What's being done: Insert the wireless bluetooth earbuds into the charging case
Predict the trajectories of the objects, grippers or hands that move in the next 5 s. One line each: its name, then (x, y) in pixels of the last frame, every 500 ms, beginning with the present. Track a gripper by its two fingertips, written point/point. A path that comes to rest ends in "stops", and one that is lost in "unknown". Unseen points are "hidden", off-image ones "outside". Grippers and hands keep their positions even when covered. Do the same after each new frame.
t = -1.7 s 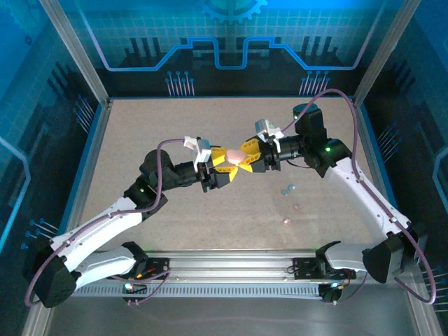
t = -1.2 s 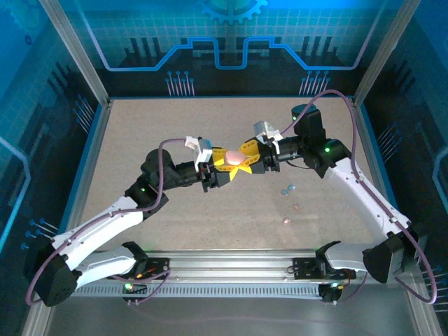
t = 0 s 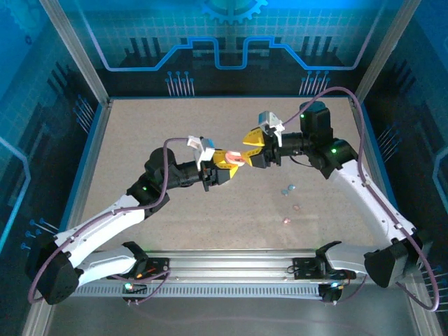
robot's left gripper: (234, 158)/(237, 166) (236, 160)/(239, 168) (236, 161)/(239, 169) (236, 160)/(241, 174) (235, 161)/(241, 175) (236, 161)/(242, 175) (237, 161)/(242, 174) (237, 162)/(242, 174) (238, 164)/(242, 173) (235, 164)/(239, 173) (232, 163)/(236, 172)
robot's right gripper: (243, 155)/(244, 142) (243, 150)/(245, 138) (239, 150)/(239, 147) (236, 153)/(236, 151) (236, 154)/(237, 152) (236, 154)/(236, 152) (236, 154)/(236, 153) (236, 154)/(236, 152) (236, 155)/(236, 151) (257, 136)/(269, 122) (292, 185)/(302, 191)

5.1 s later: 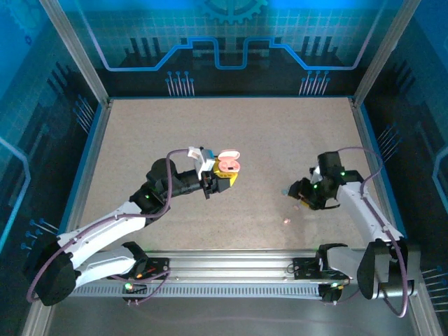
pink earbud: (286, 221) (286, 221) (286, 221) (286, 221) (283, 223) (282, 223) (280, 223) (278, 222) (274, 224) (268, 225) (267, 225)
robot's right gripper: (291, 195)/(300, 202) (287, 208)/(296, 212) (282, 208)/(291, 212) (279, 213)/(289, 217) (277, 218)/(286, 221) (275, 220)/(285, 224) (275, 217)/(284, 220) (272, 217)/(281, 220) (269, 221)/(276, 222) (263, 223)/(270, 224) (264, 218)/(273, 218)

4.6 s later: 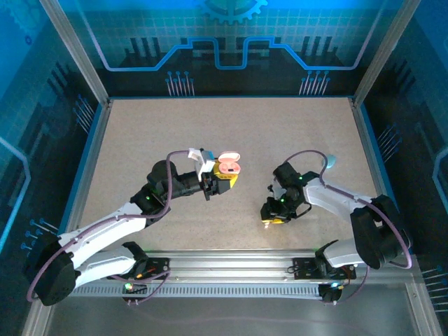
pink charging case: (230, 164) (229, 164) (228, 164) (227, 164) (226, 164) (226, 164) (225, 165) (224, 164) stops
pink earbud: (267, 225) (266, 225) (266, 225) (266, 225) (266, 224) (265, 224) (265, 224) (262, 220) (259, 212) (252, 188) (247, 172)
robot's left gripper: (232, 166)/(236, 175) (231, 166)/(235, 175) (230, 166)/(235, 174) (230, 166)/(234, 174) (230, 166)/(234, 175) (229, 167)/(234, 175) (228, 166)/(232, 175) (228, 166)/(232, 175) (228, 166)/(232, 174) (221, 164)/(227, 172) (222, 165)/(228, 173)
robot's right gripper: (263, 220)/(271, 221) (264, 219)/(273, 220) (261, 220)/(270, 221) (259, 221)/(268, 222) (257, 220)/(265, 220) (258, 220)/(264, 220) (260, 222)/(266, 221) (260, 222)/(266, 222) (258, 217)/(262, 217) (249, 177)/(250, 179) (246, 165)/(247, 168)

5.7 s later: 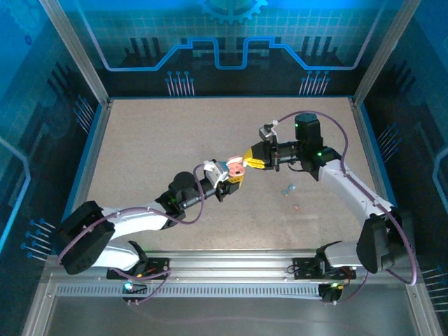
pink charging case: (236, 167) (237, 165) (238, 164) (238, 164) (239, 164) (239, 164) (237, 162) (231, 160) stops
pink earbud: (244, 163) (239, 168) (238, 168) (237, 168) (236, 168) (236, 167) (234, 165) (229, 162) (226, 162) stops
robot's left gripper: (236, 167)/(242, 175) (240, 163)/(246, 171) (241, 162)/(247, 170) (240, 162)/(247, 170) (241, 163)/(247, 171) (241, 163)/(248, 171) (240, 160)/(246, 168) (233, 158)/(240, 166) stops
robot's right gripper: (244, 158)/(245, 160) (238, 162)/(239, 164) (237, 162)/(238, 163) (235, 162)/(237, 163) (236, 163)/(239, 163) (237, 162)/(243, 163) (247, 157)/(255, 156) (294, 172)/(302, 177) (289, 194)/(297, 198) (289, 198)/(298, 202) (291, 201)/(299, 206)

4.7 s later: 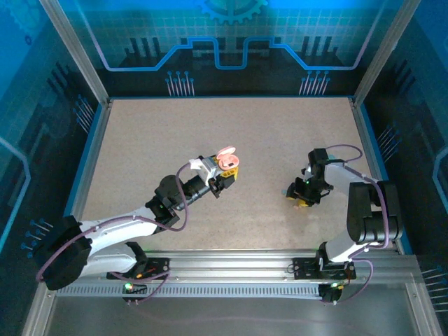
pink charging case: (228, 159) (228, 159) (228, 159) (228, 160) (229, 160) (231, 162) (234, 166) (236, 169) stops
pink earbud: (225, 162) (225, 162) (225, 163) (225, 163) (226, 164) (228, 166) (230, 169) (232, 171) stops
pink earbud: (296, 207) (297, 208) (297, 209) (297, 208) (292, 201) (273, 173) (255, 169) (246, 171) (244, 172) stops
robot's left gripper: (230, 158)/(237, 166) (230, 158)/(237, 166) (230, 158)/(237, 166) (230, 159)/(237, 167) (230, 159)/(237, 167) (232, 161)/(238, 169) (236, 166)/(241, 174) (238, 169)/(243, 178) stops
robot's right gripper: (289, 198)/(298, 202) (291, 203)/(299, 207) (293, 205)/(299, 208) (294, 206)/(299, 207) (290, 201)/(293, 202) (270, 167)/(272, 168) (251, 165)/(253, 165) (244, 166)/(246, 166) (242, 167)/(244, 167) stops

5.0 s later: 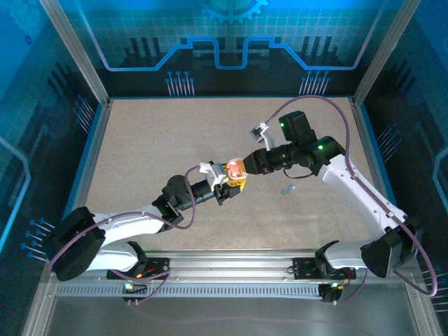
robot's right gripper: (241, 168)/(244, 168) (241, 168)/(245, 168) (241, 167)/(248, 166) (246, 166)/(250, 165) (245, 166)/(247, 166) (243, 165)/(246, 165) (242, 165)/(245, 165) (241, 165)/(245, 165) (240, 167)/(246, 166) (250, 158)/(258, 156) (240, 152)/(249, 152)

